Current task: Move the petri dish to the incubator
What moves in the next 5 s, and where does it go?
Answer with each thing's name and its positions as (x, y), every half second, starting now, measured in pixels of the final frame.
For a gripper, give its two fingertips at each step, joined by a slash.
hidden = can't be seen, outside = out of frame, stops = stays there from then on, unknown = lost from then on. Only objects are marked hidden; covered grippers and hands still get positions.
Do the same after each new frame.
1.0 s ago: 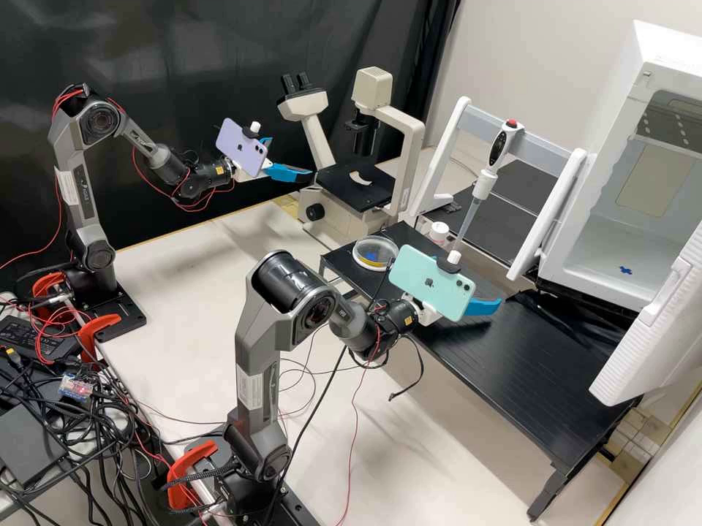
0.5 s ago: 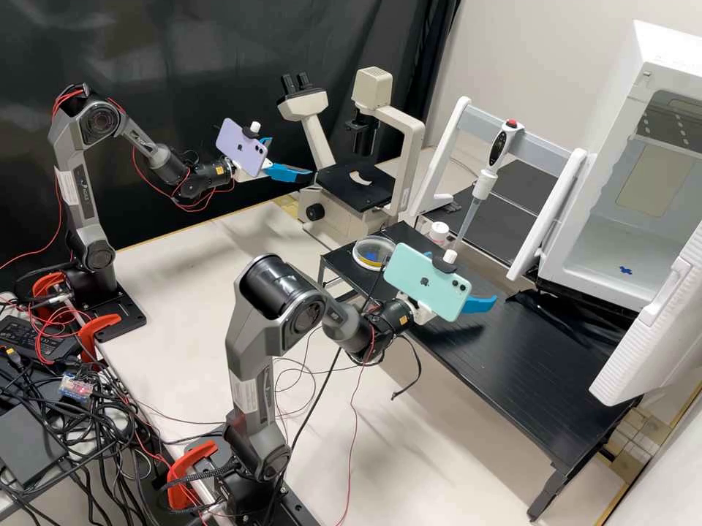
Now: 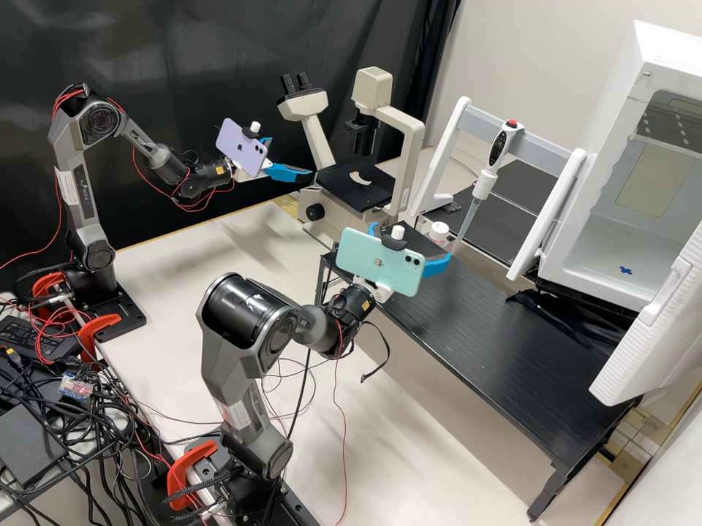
clear petri dish with yellow tape: hidden hidden hidden hidden hidden hidden (423, 264) (536, 287) (600, 297) hidden (625, 267)
robot's right gripper: (451, 258)/(388, 227) (416, 257)/(352, 235) (396, 258)/(360, 246) (398, 256)/(362, 244) (399, 257)/(362, 244) (401, 256)/(364, 244) (442, 271)/(405, 253) (556, 302)/(518, 274) (655, 320)/(617, 286) (667, 300)/(630, 268) (656, 275)/(619, 246)

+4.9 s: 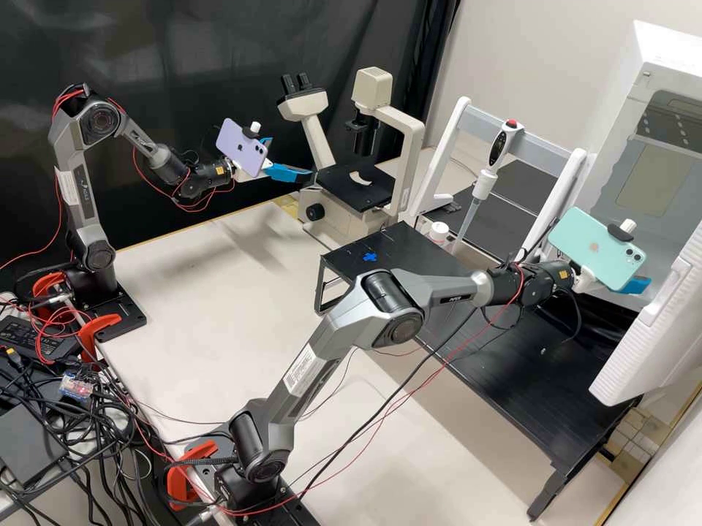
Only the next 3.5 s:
clear petri dish with yellow tape: (622, 266) (637, 271) stops
robot's right gripper: (651, 282)/(615, 252) (663, 290)/(626, 262) (664, 286)/(628, 259) (669, 299)/(607, 257) (660, 310)/(599, 263) (634, 319)/(575, 263) (547, 273)/(482, 221) unknown

